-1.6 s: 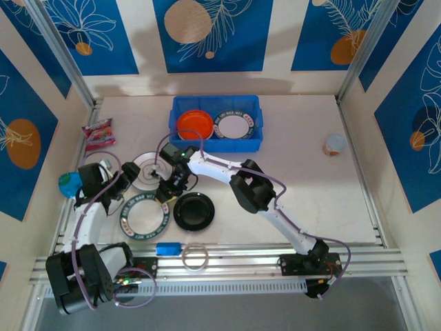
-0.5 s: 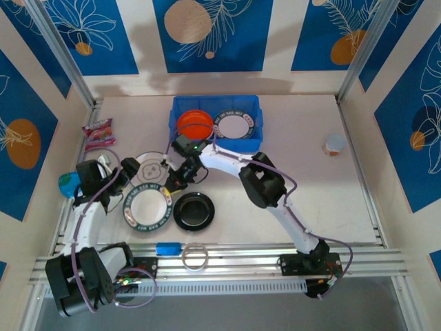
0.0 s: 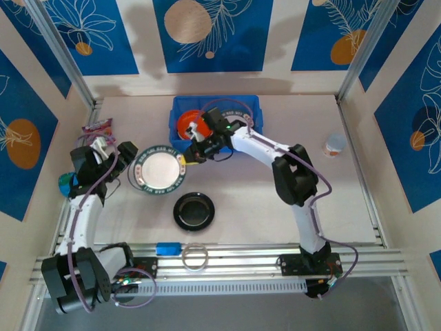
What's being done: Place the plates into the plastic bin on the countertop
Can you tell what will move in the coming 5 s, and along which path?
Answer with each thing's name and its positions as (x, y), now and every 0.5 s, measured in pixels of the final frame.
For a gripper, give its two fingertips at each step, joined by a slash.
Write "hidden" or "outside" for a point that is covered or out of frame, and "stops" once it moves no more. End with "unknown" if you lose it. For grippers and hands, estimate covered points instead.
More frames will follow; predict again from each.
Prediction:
white plate with green lettered rim: (160, 170) (173, 152) (186, 138) (202, 126) (220, 111) (230, 117) (233, 121) (234, 123) stops
robot's left gripper: (125, 160)/(136, 147) (153, 146)/(160, 140) (165, 134)/(166, 133) (179, 123)/(180, 122) (207, 105)/(208, 104) (214, 111)/(214, 110) (221, 117)/(221, 117) (218, 113)/(227, 109) (216, 118)/(226, 114) (215, 115)/(230, 109) (213, 107)/(229, 102)
robot's right gripper: (183, 163)/(183, 163) (203, 142)/(203, 142) (208, 138)/(208, 138) (243, 119)/(247, 123) (264, 116)/(267, 119) (269, 116)/(272, 119) (267, 118)/(271, 121) (259, 119)/(263, 123) (256, 121)/(260, 124) (254, 119)/(258, 123) (250, 121)/(254, 124)

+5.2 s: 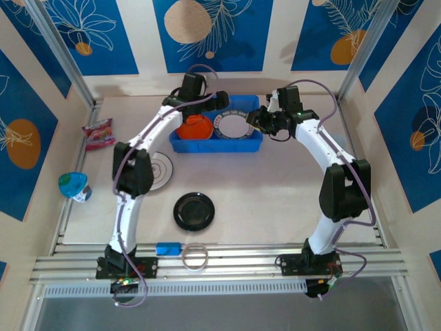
white plate with black line pattern: (150, 171) (150, 171) (150, 171) (150, 171) (150, 171) (150, 171) (150, 171) (150, 171) (151, 169) (148, 168) (143, 162)
robot's left gripper: (206, 107)/(226, 102) (184, 132)/(206, 128) (161, 152)/(183, 145) (151, 172)/(174, 164) (134, 187)/(148, 174) (135, 191)/(141, 180) (138, 193)/(144, 184) (140, 191)/(144, 185) (140, 189)/(143, 185) (136, 183)/(136, 183) (122, 176)/(122, 176)
robot's right gripper: (247, 121)/(251, 124) (210, 141)/(218, 141) (201, 153)/(212, 152) (199, 160)/(209, 159) (199, 163)/(209, 163) (200, 160)/(210, 161) (201, 160)/(210, 161) (200, 158)/(209, 160) (201, 158)/(209, 160) (201, 158)/(209, 160) (198, 156)/(206, 158)

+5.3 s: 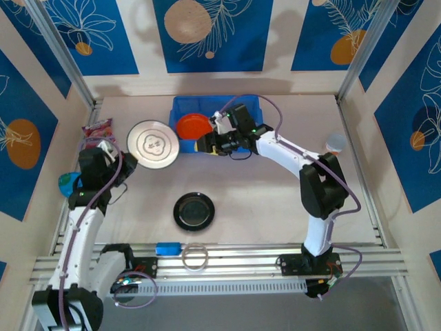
white plate with black line pattern: (153, 144) (175, 137) (178, 139) (184, 139) (190, 140) (197, 139) (203, 133) (210, 125) (221, 121) (230, 119) (233, 120)
robot's left gripper: (134, 158)/(134, 158) (154, 150)/(155, 150) (158, 151)/(159, 151) (163, 151)/(163, 151) (171, 154)/(173, 149) (177, 145)/(177, 144) (183, 139)/(183, 138) (189, 126)/(190, 126) (208, 117)/(208, 117) (214, 120)/(214, 119) (217, 120)/(217, 119)
robot's right gripper: (197, 149)/(205, 151) (203, 139)/(211, 142) (208, 137)/(216, 141) (205, 137)/(214, 140) (206, 138)/(207, 139) (211, 141)/(212, 141) (213, 140)/(218, 144) (251, 128)/(259, 134) (267, 125)/(275, 132) stops

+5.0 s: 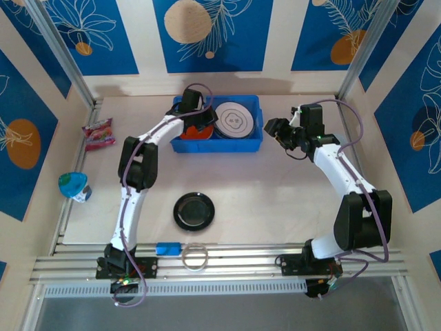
black plate: (194, 212) (194, 212) (194, 212) (194, 212) (194, 212) (194, 212) (194, 212) (194, 212) (193, 212) (194, 205) (201, 184)
robot's left gripper: (217, 120)/(218, 119) (215, 122)/(221, 118) (212, 124)/(224, 120) (210, 113)/(227, 109) (193, 123)/(213, 123) (173, 166)/(192, 167) (169, 192)/(187, 191) (168, 205)/(185, 202) (169, 208)/(185, 203) (169, 205)/(184, 200) (175, 184)/(186, 180)
robot's right gripper: (266, 128)/(274, 135) (265, 129)/(273, 136) (264, 130)/(271, 137) (259, 135)/(267, 140) (240, 157)/(250, 159) (227, 178)/(235, 178) (220, 197)/(227, 197) (214, 204)/(219, 205) (209, 207)/(214, 207) (210, 205)/(210, 205) (224, 178)/(224, 178)

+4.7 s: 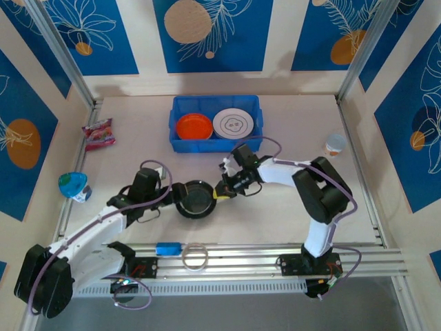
black plate: (196, 199) (205, 174) (205, 160) (204, 138) (202, 114) (198, 119) (195, 123) (197, 125) stops
robot's left gripper: (168, 195)/(184, 190) (185, 173)/(190, 170) (190, 157)/(190, 157) (179, 160)/(191, 149) (176, 159)/(190, 150) (176, 159)/(190, 150) (175, 162)/(189, 153) stops
robot's right gripper: (216, 196)/(216, 196) (225, 175)/(225, 175) (218, 156)/(222, 158) (222, 134)/(222, 134) (217, 111)/(218, 111) (213, 119)/(214, 120) (204, 122)/(207, 124) (205, 120)/(213, 123) (208, 125)/(218, 127) (204, 127)/(215, 128) (205, 128)/(217, 129)

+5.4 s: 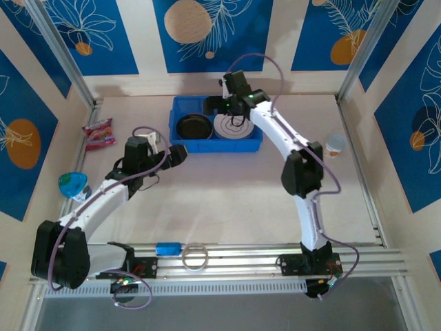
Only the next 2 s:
robot's left gripper: (166, 157)/(184, 151) (153, 148)/(176, 145) (117, 165)/(145, 163) (121, 169)/(145, 167) (125, 157)/(150, 156)
robot's right gripper: (208, 109)/(230, 108) (240, 139)/(264, 138) (249, 173)/(273, 168) (266, 155)/(292, 154) (288, 159)/(311, 162)

